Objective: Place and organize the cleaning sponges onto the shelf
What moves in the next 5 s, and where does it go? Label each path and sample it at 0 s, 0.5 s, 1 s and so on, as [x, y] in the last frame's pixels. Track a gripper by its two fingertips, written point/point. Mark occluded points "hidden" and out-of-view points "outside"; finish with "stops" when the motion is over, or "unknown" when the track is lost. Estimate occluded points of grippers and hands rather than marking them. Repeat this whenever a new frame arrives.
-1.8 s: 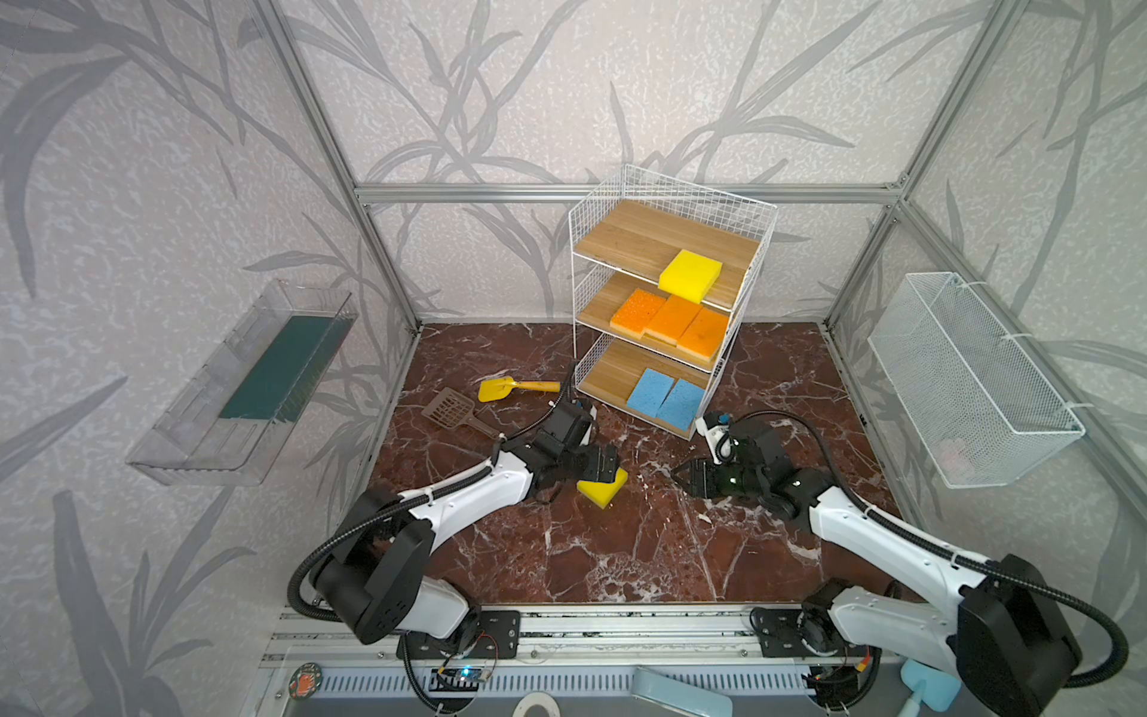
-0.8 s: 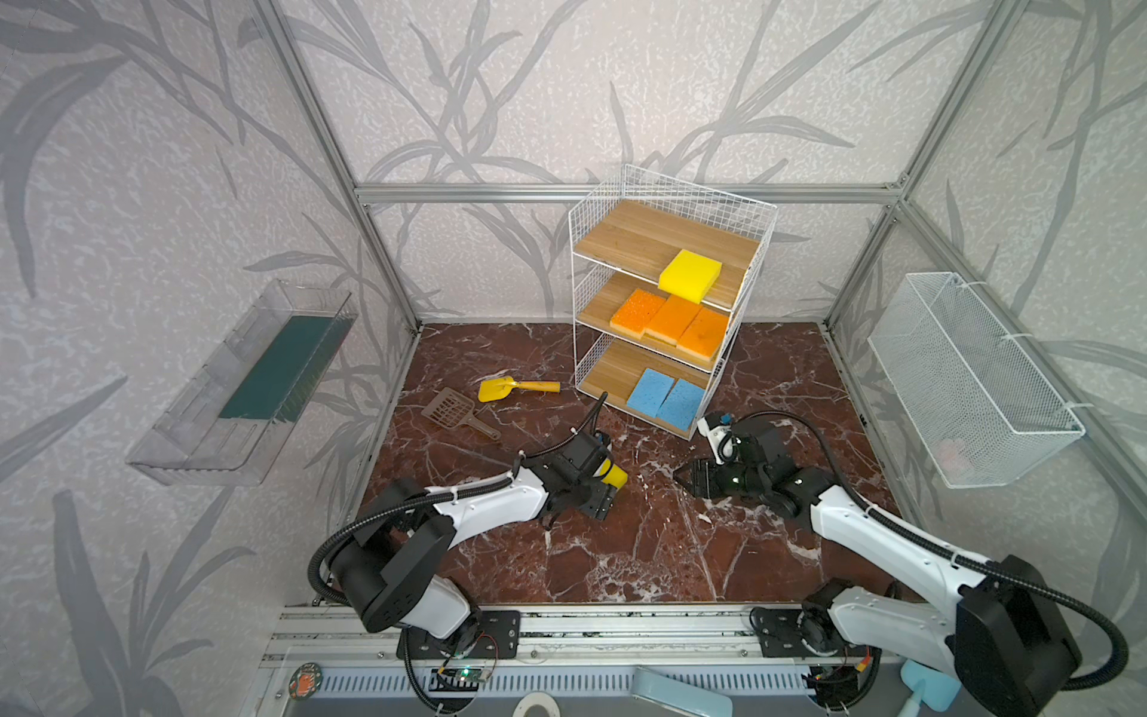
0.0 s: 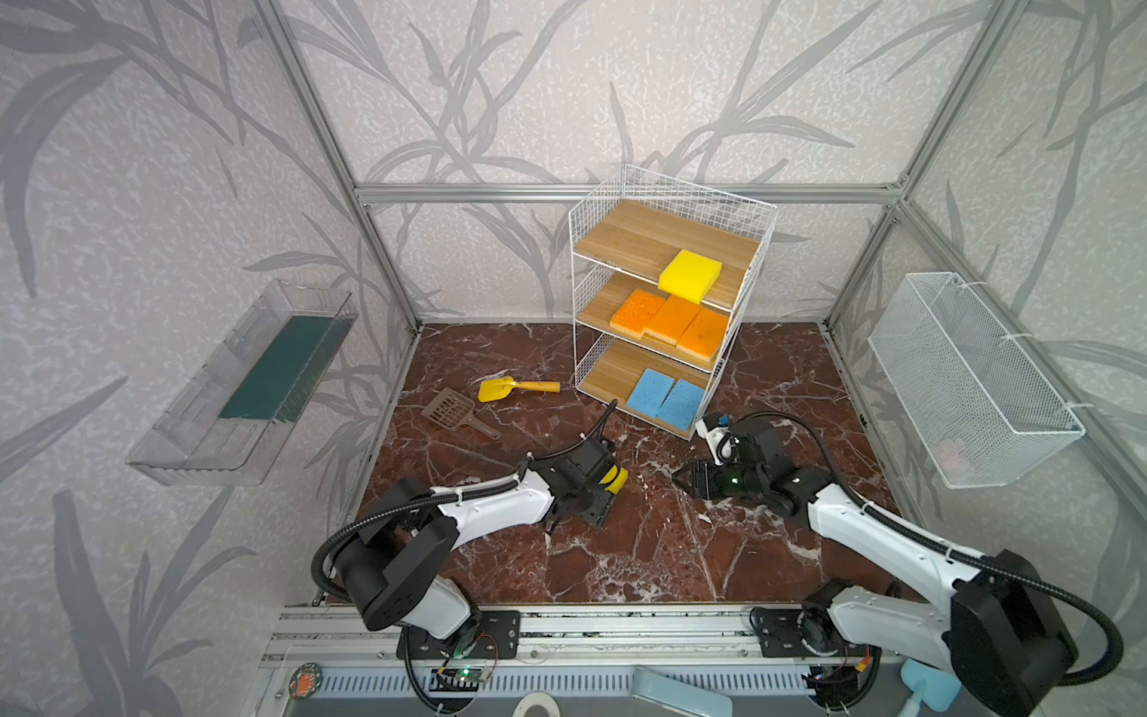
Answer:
yellow sponge: [606, 479] [608, 437] [622, 344] [643, 260] [636, 245] [651, 251] [671, 248] [676, 247] [675, 250] [674, 258] [672, 259]
robot's left gripper: [579, 491]/[606, 507] [581, 463]/[606, 475] [588, 360]/[618, 374] [614, 278]/[645, 294] [601, 263]/[629, 276] [620, 270]/[646, 281] [644, 271]/[669, 280] [648, 272]/[673, 281] [639, 270]/[677, 285] [637, 270]/[681, 286] [624, 275]/[666, 291]
robot's right gripper: [673, 478]/[691, 476] [674, 478]/[692, 476] [683, 465]/[701, 461] [696, 456]/[715, 450] [694, 454]/[713, 449] [690, 456]/[709, 451] stops

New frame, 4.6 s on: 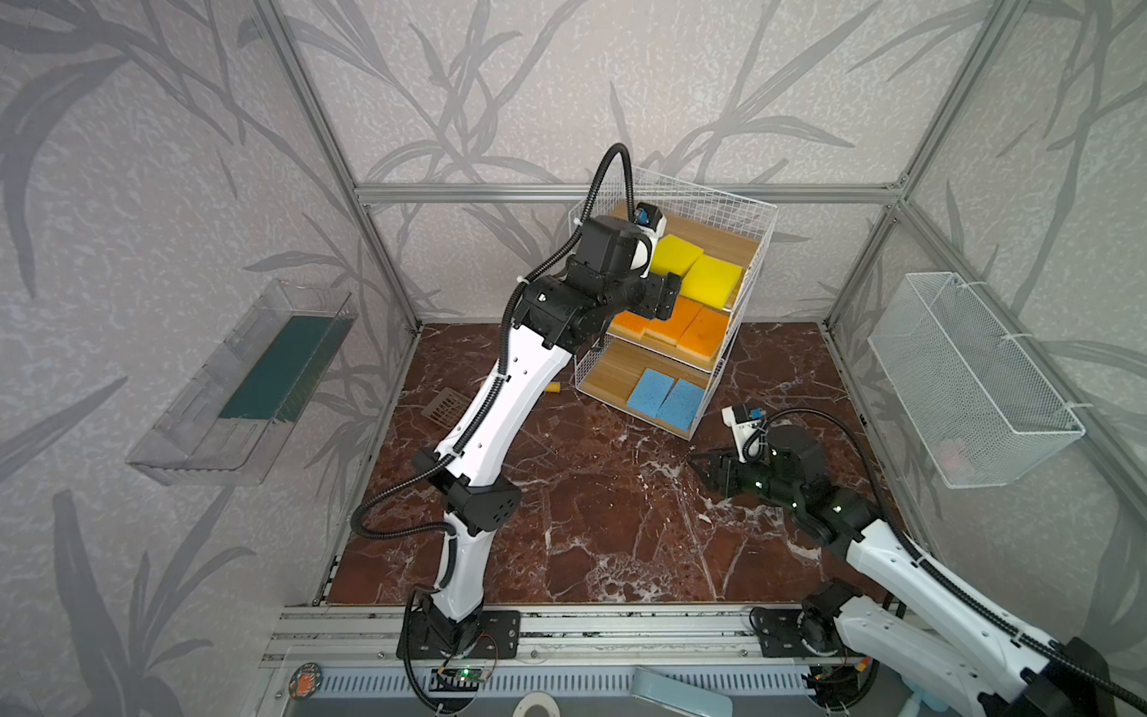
robot's left gripper: [637, 269]/[681, 286] [627, 279]/[658, 291] [634, 287]/[670, 301] [661, 294]/[694, 308] [671, 279]/[699, 289] [676, 280]/[701, 289] [659, 287]/[702, 303] [560, 387]/[610, 398] [461, 432]/[508, 418] [438, 429]/[479, 410] [440, 417]/[481, 401]
robot's right gripper: [688, 458]/[707, 454] [688, 460]/[707, 455] [687, 461]/[706, 457] [686, 461]/[705, 456] [686, 462]/[705, 457] [686, 462]/[705, 458] [692, 460]/[712, 455] [706, 447]/[735, 442] [733, 430]/[774, 429] [748, 422]/[791, 422] [752, 425]/[799, 427]

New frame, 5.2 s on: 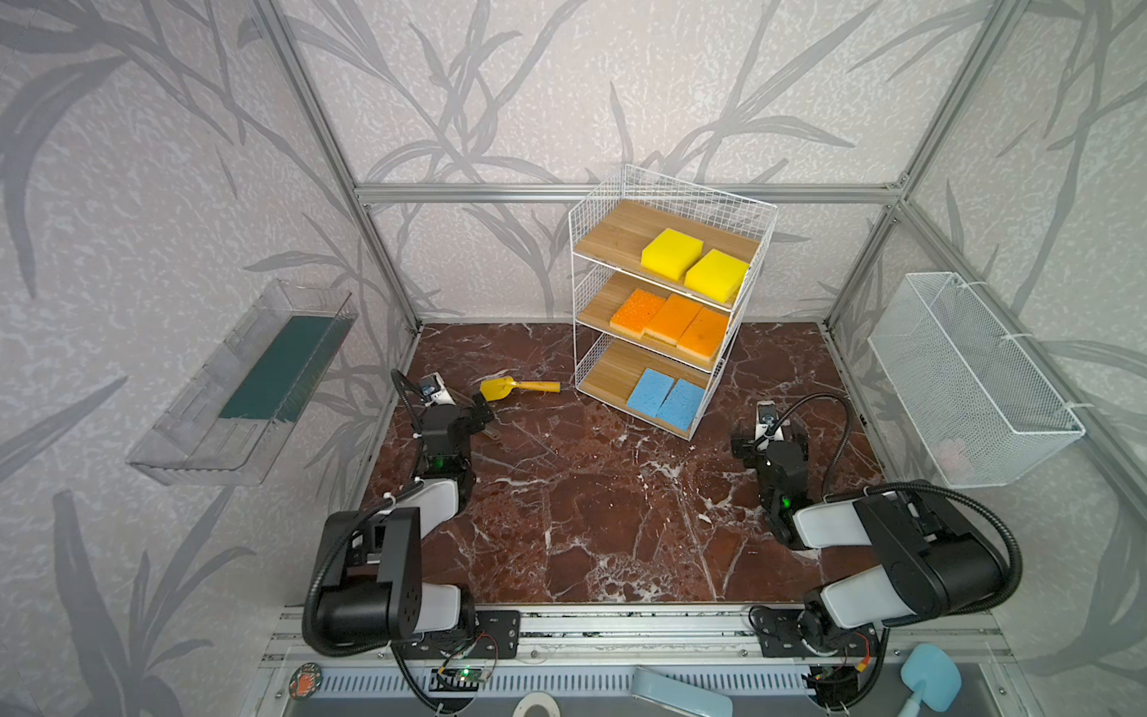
robot's left gripper: [431, 406]/[473, 389] [427, 427]/[471, 410] [441, 431]/[484, 419] [448, 421]/[491, 413] [450, 420]/[493, 413] [449, 419]/[492, 412] [449, 419]/[492, 412] [449, 419]/[492, 412] [449, 419]/[492, 412] [449, 419]/[492, 412] [435, 436]/[479, 423]

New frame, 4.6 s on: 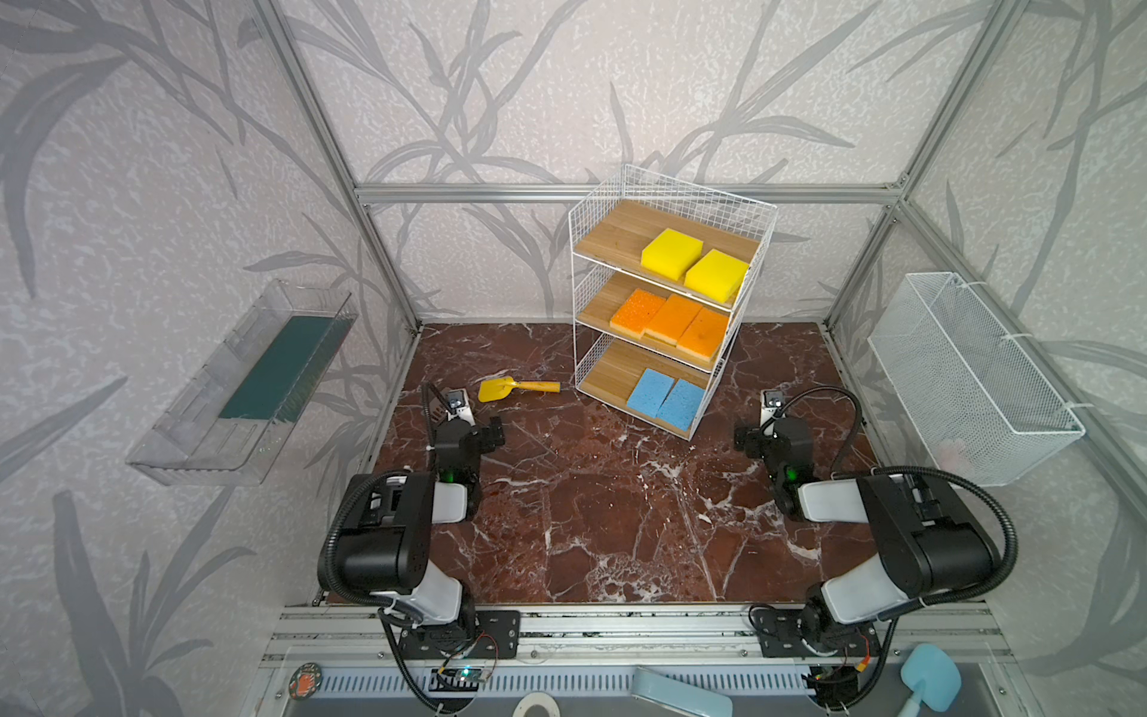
robot's left gripper: [449, 419]/[492, 412] [436, 428]/[479, 415] [437, 442]/[481, 430] [437, 422]/[481, 410] [437, 418]/[481, 407] [436, 438]/[480, 426] [441, 428]/[486, 418] [439, 416]/[483, 405] [441, 414]/[485, 404] [435, 443]/[479, 430] [437, 427]/[482, 415]
robot's right gripper: [740, 418]/[785, 416] [736, 414]/[780, 411] [739, 434]/[783, 430] [734, 419]/[777, 413] [733, 412]/[776, 406] [729, 423]/[770, 415] [729, 438]/[770, 428] [728, 413]/[770, 405] [726, 421]/[767, 410] [730, 437]/[772, 427] [730, 429]/[772, 420]

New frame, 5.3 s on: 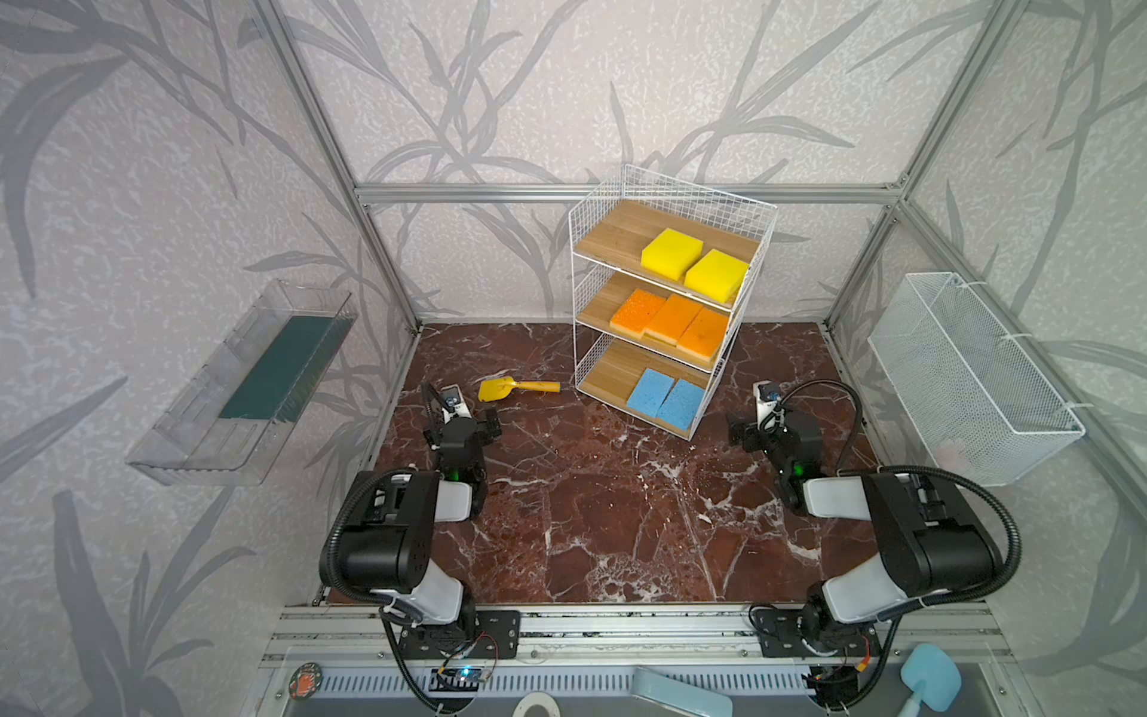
robot's left gripper: [438, 416]/[482, 404] [438, 437]/[482, 426] [438, 441]/[483, 429] [437, 440]/[482, 429] [436, 429]/[481, 417] [443, 417]/[487, 407] [443, 411]/[487, 401] [440, 426]/[484, 415] [440, 442]/[485, 431] [439, 430]/[483, 418] [442, 417]/[487, 407]
robot's right gripper: [727, 412]/[768, 403] [728, 434]/[768, 424] [728, 442]/[768, 431] [726, 444]/[766, 432] [726, 431]/[766, 418] [726, 412]/[766, 402] [728, 409]/[768, 400] [723, 430]/[761, 418] [725, 448]/[764, 436] [727, 437]/[767, 425] [724, 427]/[763, 414]

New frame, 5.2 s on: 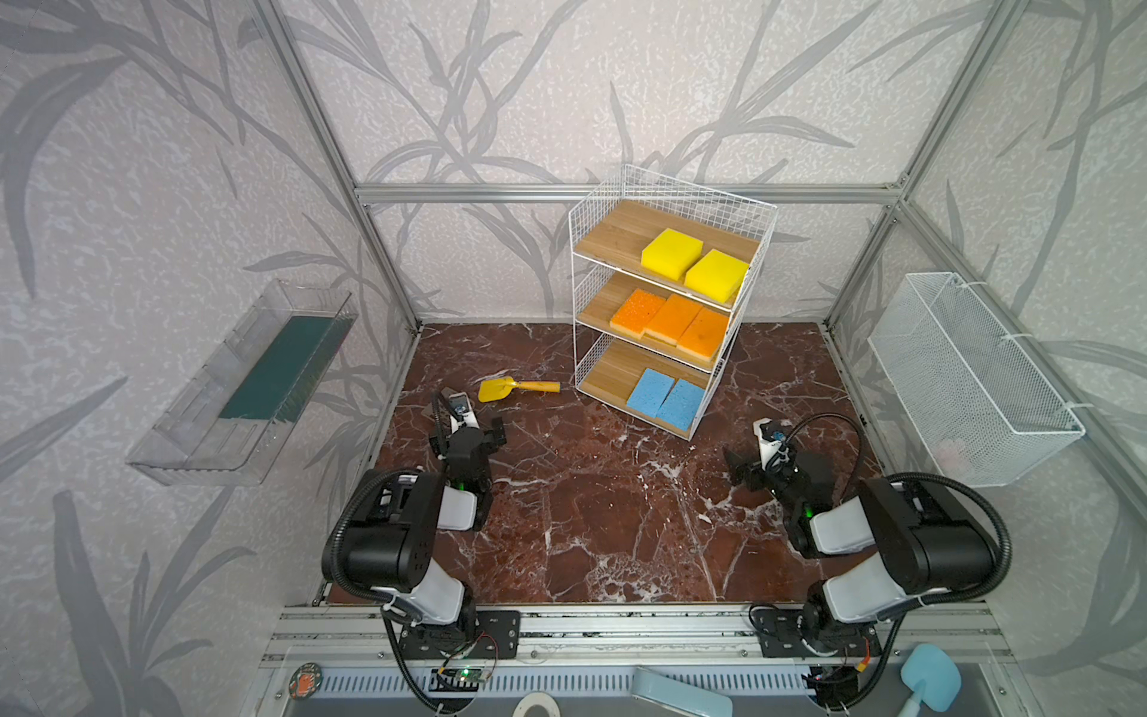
robot's right gripper: [725, 448]/[764, 434] [721, 418]/[759, 404] [721, 424]/[758, 410] [720, 421]/[757, 406] [727, 425]/[766, 414] [725, 422]/[765, 411] [737, 416]/[780, 411] [737, 427]/[780, 421] [738, 427]/[782, 422] [735, 433]/[779, 426] [730, 417]/[773, 409]

